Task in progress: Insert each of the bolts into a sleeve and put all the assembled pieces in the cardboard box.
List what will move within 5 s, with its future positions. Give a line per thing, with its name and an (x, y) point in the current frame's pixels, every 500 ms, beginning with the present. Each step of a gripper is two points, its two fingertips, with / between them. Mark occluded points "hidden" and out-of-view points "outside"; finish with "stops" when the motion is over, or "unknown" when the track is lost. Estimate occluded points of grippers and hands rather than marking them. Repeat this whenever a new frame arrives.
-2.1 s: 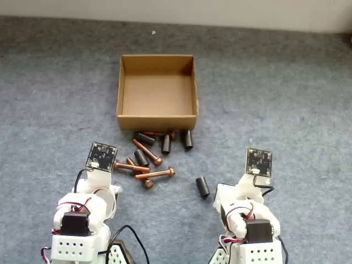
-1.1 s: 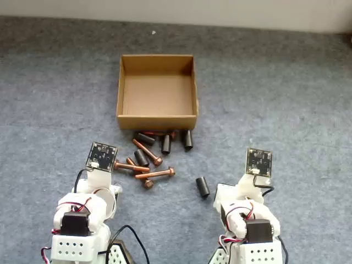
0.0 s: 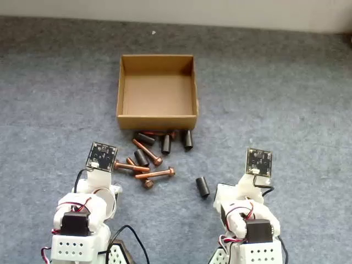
black sleeve: (203, 187) (203, 187) (203, 187) (203, 187) hidden hidden hidden (211, 169) (223, 162) (235, 154) (247, 154)
left gripper: (101, 176)/(105, 177) (101, 176)/(105, 177) (101, 176)/(105, 177) (101, 176)/(105, 177) (101, 176)/(105, 177) (101, 176)/(105, 177) (101, 176)/(105, 177) (100, 173)/(104, 175) (108, 163)/(115, 170) (117, 153)/(125, 166) (147, 158)/(152, 175)
right gripper: (238, 186)/(242, 186) (240, 177)/(245, 177) (243, 166)/(248, 164) (231, 166)/(240, 165) (203, 179)/(220, 174) (196, 186)/(213, 180) (198, 190)/(209, 186) (206, 173)/(217, 171) (218, 164)/(229, 164) (229, 156)/(241, 157) (240, 155)/(252, 159)

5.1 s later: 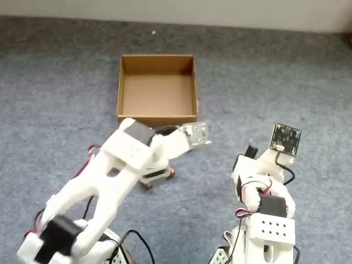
black sleeve: (249, 155) (249, 155) (248, 154) (240, 152) (232, 150) (208, 148) (180, 144) (161, 150) (150, 158) (153, 156) (158, 150)
copper bolt: (156, 174) hidden hidden hidden hidden hidden (133, 121) (128, 123) (134, 126) (142, 134) (151, 137)
left gripper: (153, 159)/(157, 177) (158, 165)/(161, 176) (161, 168)/(163, 174) (157, 159)/(160, 165) (152, 150)/(157, 156) (138, 127)/(147, 132) (125, 111)/(140, 113) (117, 112)/(132, 111) (122, 115)/(138, 114) (130, 122)/(146, 123) (140, 126)/(155, 128)
right gripper: (242, 155)/(255, 159) (242, 155)/(255, 159) (240, 155)/(253, 159) (232, 153)/(246, 156) (224, 152)/(238, 154) (201, 151)/(215, 150) (172, 149)/(187, 144) (153, 156)/(168, 145) (143, 165)/(156, 151) (146, 163)/(158, 148) (152, 158)/(163, 142)

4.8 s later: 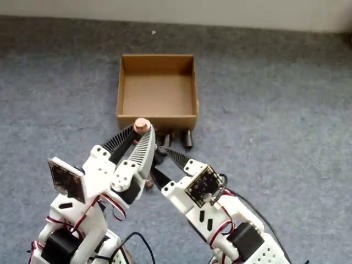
black sleeve: (155, 155) (165, 146) (177, 140) (189, 133) (189, 135) (196, 130) (188, 119) (179, 108) (172, 99) hidden hidden
copper bolt: (147, 135) (159, 137) (174, 134) (189, 132) (190, 134) (197, 129) (188, 118) (179, 107) (172, 98) hidden hidden
left gripper: (136, 124)/(151, 126) (143, 126)/(159, 130) (145, 127)/(164, 133) (147, 128)/(169, 136) (88, 135)/(92, 134) (91, 150)/(96, 150) stops
right gripper: (149, 162)/(159, 147) (159, 152)/(170, 138) (169, 142)/(183, 133) (180, 132)/(196, 128) (181, 134)/(196, 130) (188, 129)/(203, 125) (180, 120)/(194, 116) (173, 111)/(186, 107) (168, 106)/(180, 102) (175, 119)/(189, 115) (179, 127)/(195, 122)

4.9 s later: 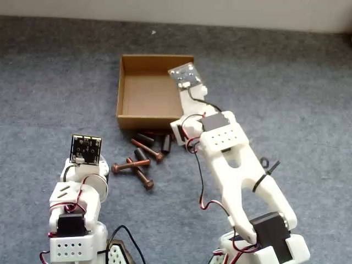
black sleeve: hidden hidden hidden hidden hidden (214, 149) (215, 149) (222, 148) (226, 147) stops
left gripper: (91, 150)/(96, 150) (91, 150)/(96, 150) (92, 150)/(97, 151) (92, 149)/(98, 150) (92, 144)/(103, 148) (100, 143)/(113, 151) (122, 158)/(132, 174) (132, 164)/(134, 181) (139, 167)/(136, 184) (143, 168)/(140, 183) (143, 172)/(141, 181)
right gripper: (178, 127)/(194, 122) (182, 128)/(196, 124) (185, 130)/(198, 127) (190, 134)/(201, 131) (202, 145)/(213, 142) (209, 152)/(220, 149) (210, 152)/(222, 150) (217, 150)/(229, 149) (221, 149)/(233, 148) stops

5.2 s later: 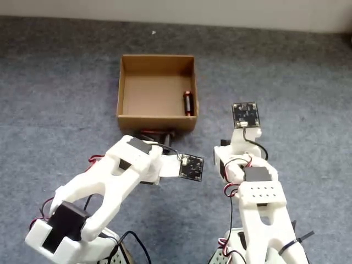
black sleeve: (226, 147) (226, 147) (226, 147) (228, 143) (205, 145) (183, 147) (174, 153) (175, 154) (175, 154) (175, 154) (175, 151)
dark copper bolt: hidden hidden hidden hidden hidden (139, 123) (156, 130) (169, 136) stops
left gripper: (143, 174)/(141, 180) (138, 170)/(137, 176) (143, 154)/(146, 160) (137, 141)/(144, 147) (134, 128)/(145, 131) (130, 114)/(146, 116) (147, 119)/(162, 122) (161, 124)/(176, 130) stops
right gripper: (221, 149)/(233, 148) (221, 149)/(233, 148) (221, 149)/(233, 148) (219, 142)/(235, 141) (197, 147)/(212, 141) (174, 151)/(189, 141) (165, 157)/(179, 146) (167, 159)/(179, 145) (167, 158)/(179, 145) (167, 159)/(179, 145) (168, 156)/(179, 142)

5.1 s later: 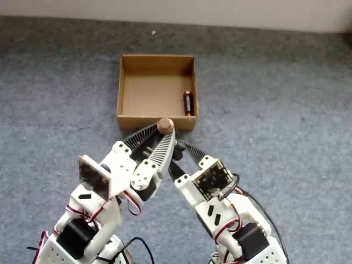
black sleeve: (175, 150) (173, 136) (175, 138) (188, 137) (190, 140) (192, 137) (184, 117) (179, 99) (180, 96) (180, 98) (161, 111)
dark copper bolt: (167, 134) (170, 135) (174, 139) (188, 135) (190, 138) (192, 135) (184, 116) (179, 98) (180, 95) (180, 97) (159, 103)
left gripper: (159, 123)/(174, 128) (163, 125)/(177, 131) (158, 130)/(185, 144) (149, 128)/(166, 138) (125, 133)/(129, 134) (108, 148)/(112, 149) stops
right gripper: (168, 155)/(179, 141) (167, 143)/(179, 127) (170, 144)/(181, 127) (181, 138)/(195, 127) (182, 138)/(197, 131) (183, 134)/(199, 128) (177, 116)/(191, 111) (173, 100)/(187, 95) (173, 95)/(187, 90) (174, 96)/(188, 92) (167, 107)/(185, 100)

